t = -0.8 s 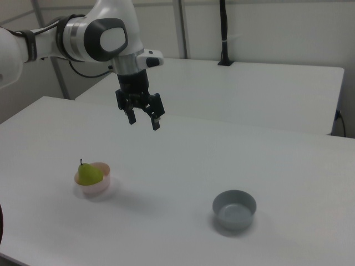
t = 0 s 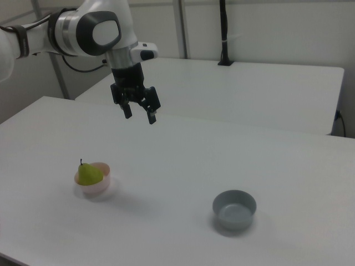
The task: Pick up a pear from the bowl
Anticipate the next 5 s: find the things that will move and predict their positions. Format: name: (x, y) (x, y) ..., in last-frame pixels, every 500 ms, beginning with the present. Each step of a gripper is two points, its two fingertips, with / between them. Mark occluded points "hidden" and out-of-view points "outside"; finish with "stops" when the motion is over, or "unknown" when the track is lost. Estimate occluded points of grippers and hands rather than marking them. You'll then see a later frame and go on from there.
green pear: (90, 175) (90, 175) (90, 175) (90, 175) (90, 175) (91, 174) (91, 174) (95, 156) (115, 159) (145, 174) (165, 184)
gripper: (153, 123)/(131, 118) (138, 120)/(115, 117) (110, 122)/(86, 123) (100, 144)/(75, 147) (100, 163)/(75, 166) (102, 173)/(81, 177) (101, 173)/(82, 176) (99, 149)/(79, 152) (146, 148)/(126, 149) (176, 173)/(156, 172) (177, 180)/(155, 180)

